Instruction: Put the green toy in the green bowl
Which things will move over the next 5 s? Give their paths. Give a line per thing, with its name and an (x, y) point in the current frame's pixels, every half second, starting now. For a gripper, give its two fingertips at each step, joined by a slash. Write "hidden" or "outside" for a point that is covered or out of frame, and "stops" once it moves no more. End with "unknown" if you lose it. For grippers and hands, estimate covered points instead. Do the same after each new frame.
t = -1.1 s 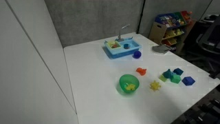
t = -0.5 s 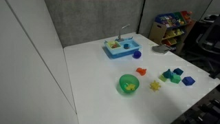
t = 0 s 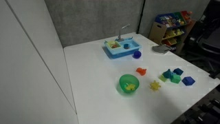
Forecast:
dark green toy: (168, 74) (168, 74) (168, 74) (168, 74) (168, 74) (168, 74) (168, 74) (168, 74) (167, 74) (166, 74) (163, 73)
gripper: (205, 39)/(192, 45) (192, 41)/(179, 45) (186, 49)/(174, 51) (187, 60)/(175, 61) (188, 66)/(175, 67) (187, 66)/(175, 67) (180, 67)/(168, 68) (174, 70)/(163, 70) (173, 72)/(163, 72) (169, 73)/(164, 73) (164, 72)/(162, 72)

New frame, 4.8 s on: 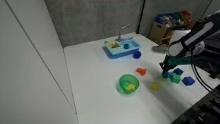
dark green toy: (165, 74) (160, 71) (160, 65) (160, 66) (151, 68) (143, 71) (136, 76) (131, 77) (125, 82) stops
gripper: (166, 73)/(164, 73) (161, 69)/(160, 69) (161, 63)/(160, 63) (161, 64)/(160, 64) (153, 64)/(152, 65) (143, 69)/(142, 70) (137, 73)/(135, 74) (133, 73)/(130, 75) (135, 69)/(127, 74) (143, 61)/(134, 64) (158, 52)/(147, 56)

